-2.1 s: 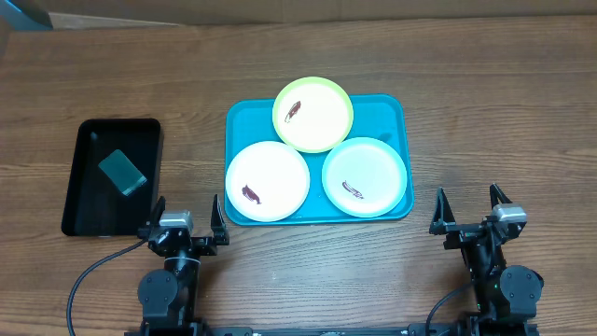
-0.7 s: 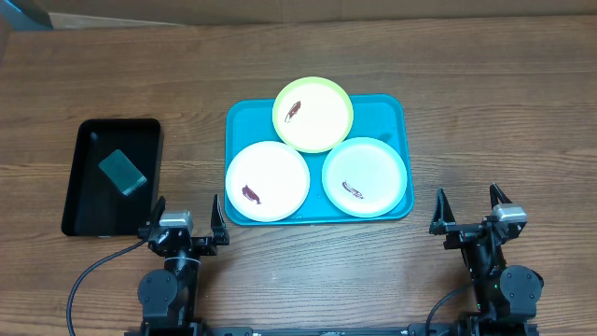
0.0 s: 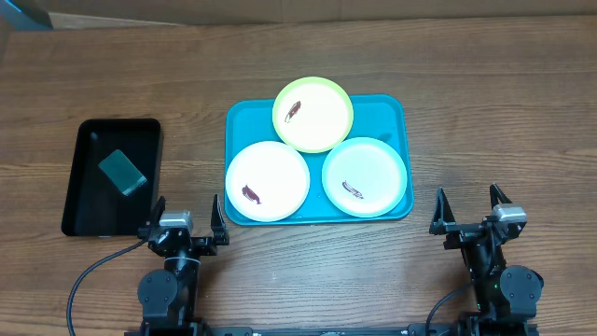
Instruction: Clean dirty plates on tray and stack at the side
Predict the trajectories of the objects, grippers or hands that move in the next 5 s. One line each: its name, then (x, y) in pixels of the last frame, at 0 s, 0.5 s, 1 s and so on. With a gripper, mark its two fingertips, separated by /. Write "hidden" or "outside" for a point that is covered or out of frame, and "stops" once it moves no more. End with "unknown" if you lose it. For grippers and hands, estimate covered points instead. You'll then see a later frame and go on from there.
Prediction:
robot's left gripper: (165, 198)/(214, 196) (165, 198)/(214, 196) (165, 198)/(214, 196) (165, 198)/(214, 196) (165, 198)/(214, 196) (165, 198)/(214, 196) (173, 193)/(222, 195) (157, 181)/(215, 187) (182, 179)/(238, 199) (164, 152)/(220, 161) (122, 147)/(174, 130)

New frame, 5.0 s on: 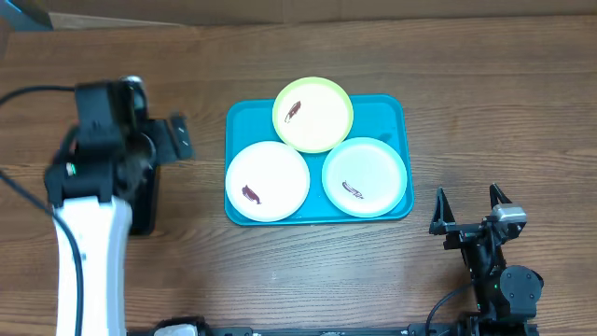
green sponge: hidden (122, 172) (122, 172) (122, 172) (122, 172) (122, 172) (122, 174) (121, 177) (123, 178) (128, 172) (127, 160)
robot's left gripper: (122, 147)/(174, 130) (96, 177)/(131, 144) (113, 186)/(144, 156) (105, 179)/(133, 152) (105, 180)/(132, 154) (115, 187)/(138, 165) (115, 183)/(126, 173) (112, 184)/(125, 172) (115, 176)/(115, 176) (98, 143)/(99, 143) (123, 159)/(123, 159)

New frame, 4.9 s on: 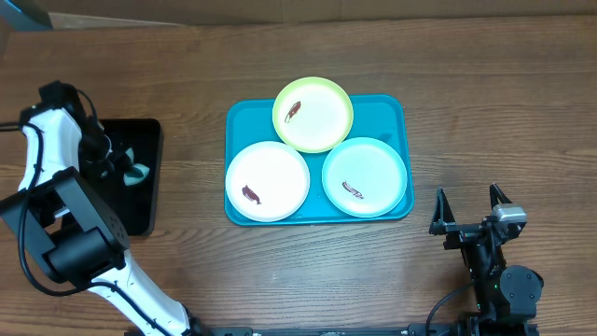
green sponge: (132, 167) (104, 133) (110, 147) (114, 153) (112, 152) (111, 152) (102, 123) (164, 139) (227, 155) (262, 166) (260, 166)
robot's left gripper: (129, 167)/(129, 166) (100, 130)/(100, 130) (105, 141)/(105, 141) (111, 151)/(111, 151) (89, 125)/(89, 125) (113, 157)/(114, 157) (80, 101)/(81, 101) (191, 96)/(191, 95) (259, 147)/(259, 147) (260, 167)/(261, 167) (259, 167)/(259, 166)
robot's right gripper: (440, 189)/(490, 185) (440, 189)/(490, 185) (440, 189)/(490, 185) (440, 189)/(490, 185) (440, 189)/(490, 185) (440, 189)/(490, 185) (428, 193)/(479, 178) (432, 185)/(486, 159) (403, 118)/(438, 95) (366, 133)/(410, 127) (328, 114)/(363, 109)

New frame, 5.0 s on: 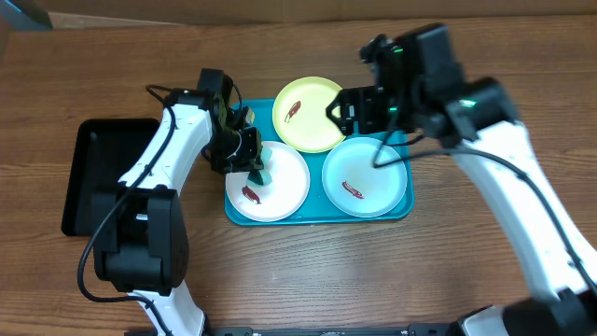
green sponge: (260, 166) (255, 175) (254, 175) (253, 175) (253, 175) (252, 175) (253, 174) (257, 172) (259, 174) stops
robot's left gripper: (259, 167)/(259, 166) (254, 172)/(254, 172) (252, 172)/(252, 172) (251, 173)/(252, 173) (251, 173)/(252, 173) (252, 173)/(252, 173) (253, 170)/(253, 170) (258, 168)/(258, 168) (259, 170)/(259, 170) (265, 170)/(266, 170) (272, 172)/(272, 172)
robot's right gripper: (328, 114)/(363, 109) (303, 139)/(320, 137) (303, 157)/(318, 155) (301, 166)/(316, 164) (304, 169)/(314, 167) (303, 168)/(305, 168) (304, 169)/(304, 169) (303, 170)/(303, 170) (305, 172)/(305, 172) stops

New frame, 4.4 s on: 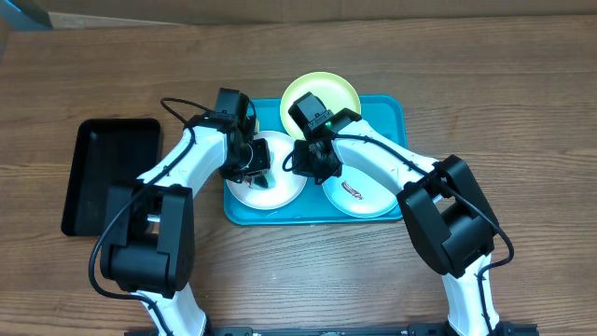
green sponge: (260, 175) (260, 177) (259, 179) (249, 181) (252, 172) (253, 169) (253, 171) (258, 170) (263, 168) (236, 171) (228, 141)
robot's left gripper: (263, 170)/(263, 170) (273, 171)/(274, 171) (265, 175)/(265, 175) (241, 176)/(241, 176) (243, 162)/(244, 162) (258, 161)/(258, 161) (235, 174)/(235, 174) (247, 160)/(248, 160) (263, 165)/(263, 165) (225, 172)/(225, 172) (231, 135)/(231, 135)

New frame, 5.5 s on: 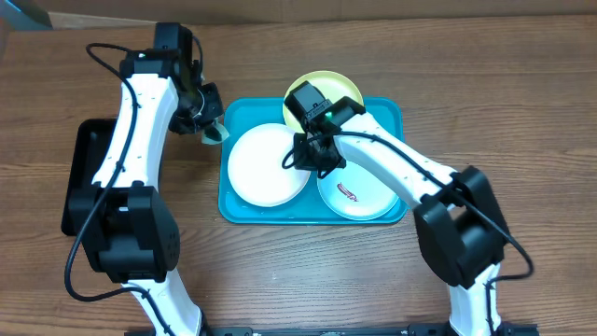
green sponge: (214, 128) (238, 114) (241, 133) (241, 134) stops
white plate: (269, 165) (305, 135) hidden hidden (314, 131) (385, 93) (483, 94) (467, 132) stops
robot's left gripper: (214, 123)/(214, 123) (236, 112)/(237, 112) (239, 132)/(239, 132) (241, 136)/(241, 136) stops
robot's right gripper: (313, 162)/(313, 162) (351, 126)/(351, 126) (368, 122)/(368, 122) (345, 124)/(345, 124) (348, 123)/(348, 123) (427, 105)/(428, 105) (518, 121)/(518, 121) (487, 140)/(508, 161) (397, 102)/(425, 118) (357, 97)/(385, 105) (343, 116)/(360, 120)

